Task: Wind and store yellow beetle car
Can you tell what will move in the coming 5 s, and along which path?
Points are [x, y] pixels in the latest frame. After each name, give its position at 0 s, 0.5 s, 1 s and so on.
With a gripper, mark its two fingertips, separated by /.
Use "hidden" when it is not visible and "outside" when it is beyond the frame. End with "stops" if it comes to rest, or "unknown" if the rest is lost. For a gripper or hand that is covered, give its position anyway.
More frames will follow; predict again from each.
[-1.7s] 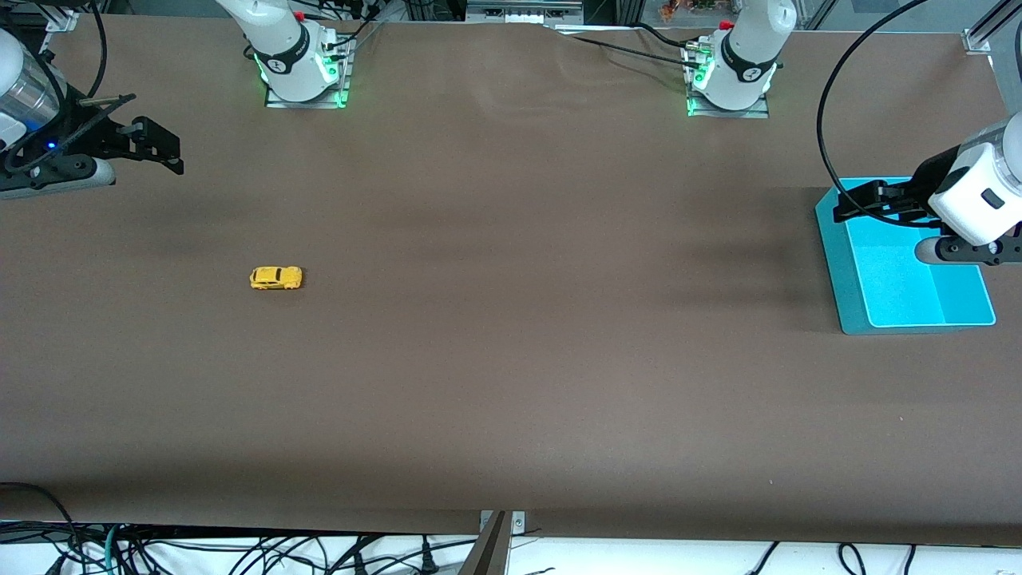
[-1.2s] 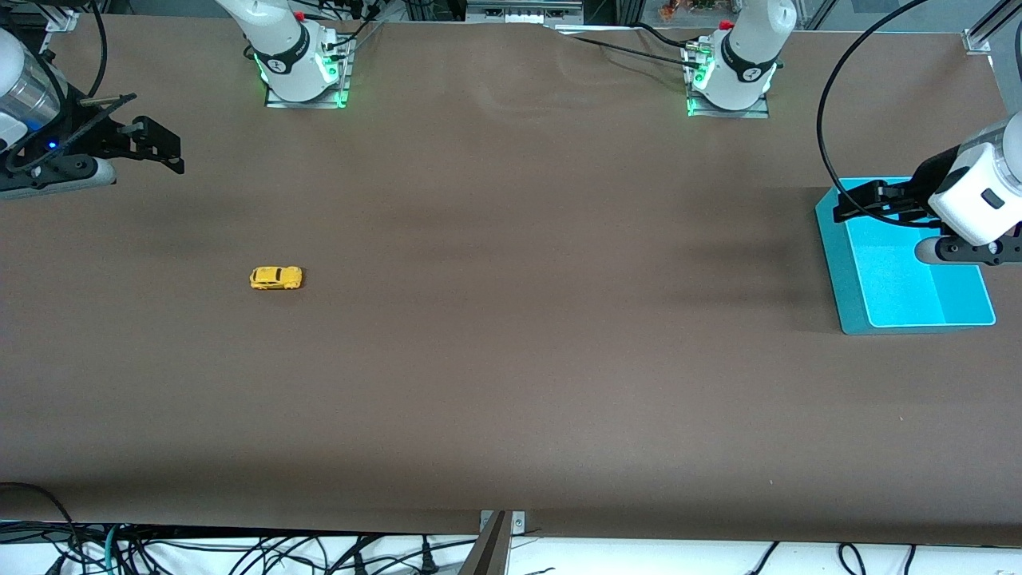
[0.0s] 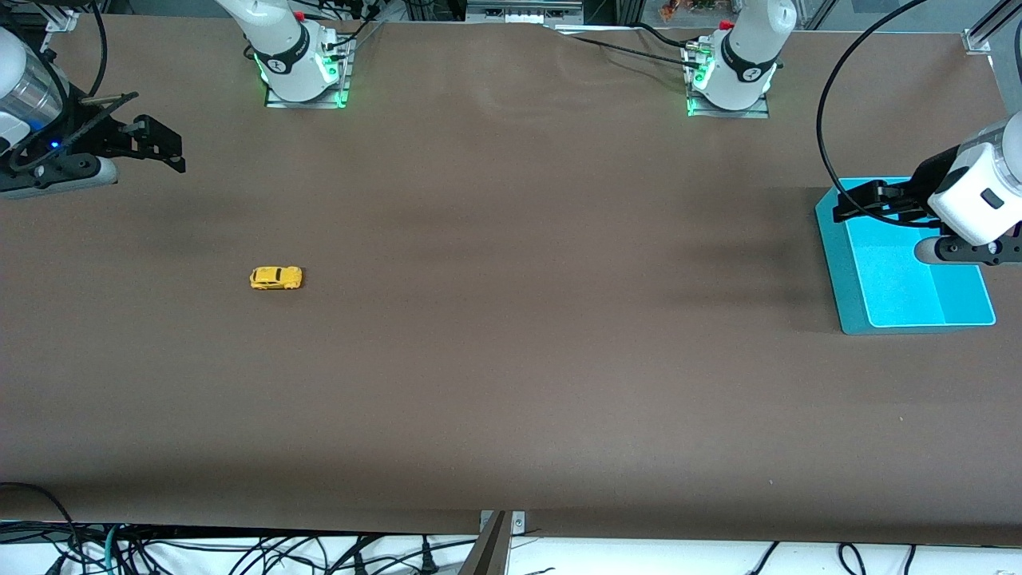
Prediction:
robot's left gripper: [838, 214]/[897, 215] [838, 214]/[897, 215] [838, 214]/[897, 215] [838, 214]/[897, 215] [838, 214]/[897, 215] [838, 214]/[897, 215] [838, 214]/[897, 215] [838, 211]/[897, 217] [833, 210]/[890, 224] [838, 205]/[890, 237] [840, 196]/[885, 239]
robot's right gripper: [119, 178]/[180, 168] [121, 176]/[182, 163] [121, 176]/[182, 163] [122, 176]/[183, 162] [122, 176]/[183, 162] [122, 175]/[183, 162] [153, 202]/[207, 182] [212, 252]/[246, 217] [256, 275]/[270, 236] [266, 286]/[274, 248] [270, 290]/[276, 256]

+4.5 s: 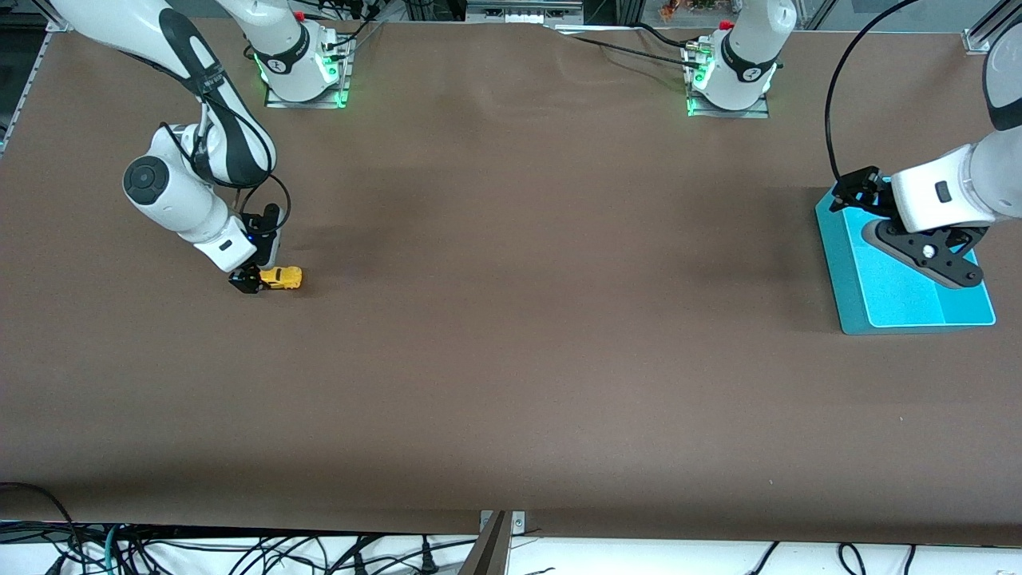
yellow beetle toy car: [276, 278] [276, 278] [278, 278] [303, 278] [328, 278] [310, 279] [270, 280] [228, 280] [260, 280] [334, 287] [550, 319]
robot's left gripper: [837, 206]/[890, 237] [840, 196]/[885, 239] [840, 195]/[875, 245] [837, 200]/[864, 251] [825, 201]/[851, 253] [813, 209]/[836, 260] [803, 217]/[820, 269] [791, 219]/[806, 268] [788, 217]/[801, 264] [792, 219]/[802, 267] [797, 227]/[804, 274]
robot's right gripper: [266, 285]/[274, 247] [270, 290]/[276, 256] [274, 285]/[277, 268] [318, 286]/[321, 269] [331, 284]/[334, 267] [309, 286]/[312, 268] [252, 288]/[255, 271] [223, 287]/[226, 270] [226, 288]/[232, 262] [231, 297]/[239, 256] [200, 302]/[217, 256]

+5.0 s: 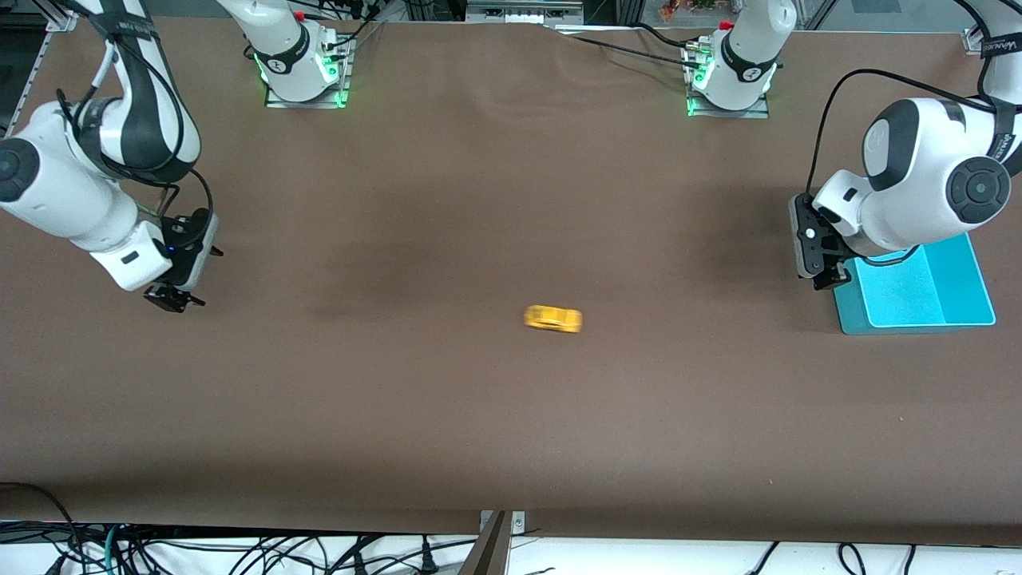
yellow beetle toy car: [552, 319] [758, 347] [907, 366] [970, 372] [984, 374] stops
robot's left gripper: [797, 227]/[804, 274] [793, 234]/[801, 278] [817, 253]/[829, 296] [821, 270]/[835, 313] [881, 285]/[906, 329] [965, 292]/[1000, 335] [1002, 309]/outside outside [1012, 329]/outside [1011, 324]/outside [993, 324]/outside
robot's right gripper: [200, 302]/[216, 256] [176, 292]/[202, 246] [175, 291]/[204, 246] [163, 286]/[199, 244] [149, 275]/[194, 239] [133, 223]/[191, 205] [122, 209]/[182, 195] [131, 207]/[192, 195] [150, 205]/[210, 193] [167, 204]/[227, 193] [171, 205]/[230, 194]

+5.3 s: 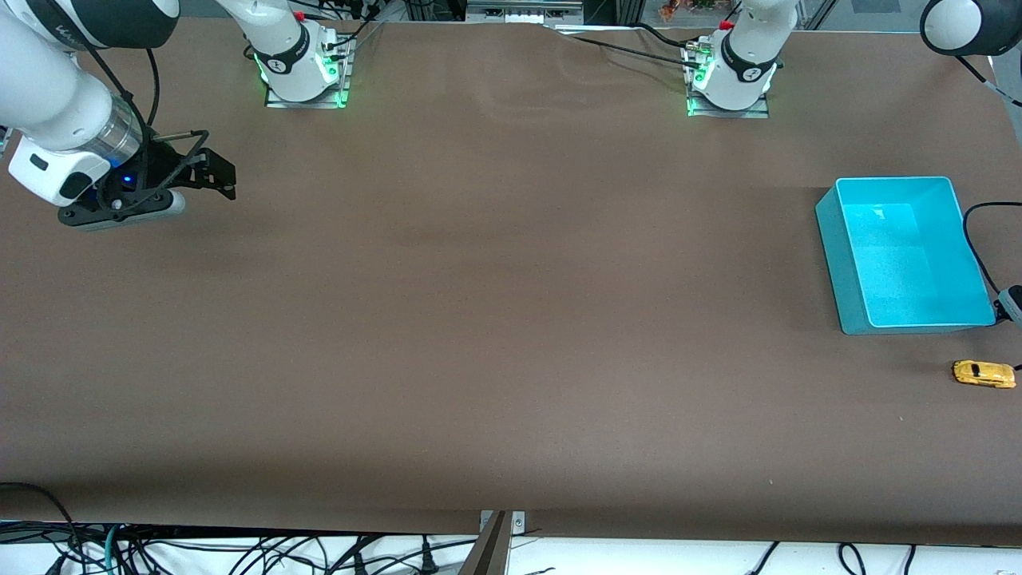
yellow beetle toy car: [984, 374] [984, 374] [984, 374] [984, 374] [984, 374] [985, 373] [987, 373] [1001, 362] [1017, 328] [991, 290] [927, 282]
robot's left gripper: [992, 327]/[1020, 367] [1000, 339]/outside [987, 342]/[1015, 382] [979, 349]/[1007, 388] [976, 349]/[1004, 388] [977, 355]/[997, 383] [981, 362]/[995, 380] [1002, 357]/[1016, 376] outside [982, 276]/[987, 298] [912, 271]/[915, 293]
robot's right gripper: [171, 205]/[230, 195] [174, 208]/[232, 197] [178, 212]/[236, 201] [179, 213]/[236, 202] [180, 215]/[237, 204] [181, 215]/[238, 205] [181, 215]/[238, 205] [181, 215]/[238, 204] [173, 208]/[231, 198] [151, 200]/[211, 191] [150, 199]/[210, 191]

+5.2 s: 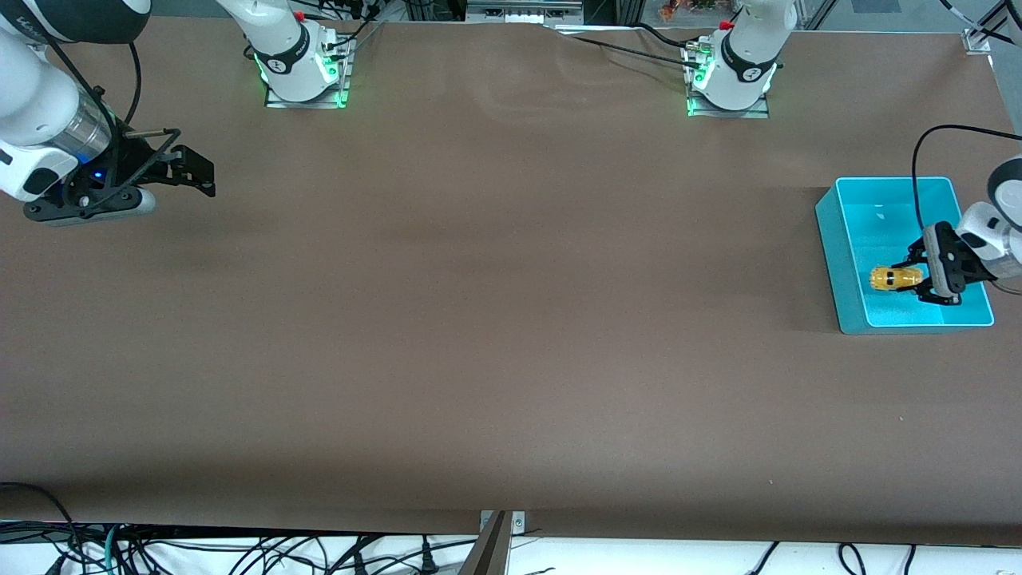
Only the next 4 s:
yellow beetle toy car: [897, 278] [891, 251] [887, 241] [883, 240] stops
robot's left gripper: [897, 269]/[901, 289] [892, 241]/[898, 259] [881, 229]/[887, 247] [895, 215]/[909, 251] [908, 216]/[930, 257] [858, 240]/[891, 278] [826, 239]/[879, 263] [808, 196]/[868, 202] [835, 184]/[896, 185]

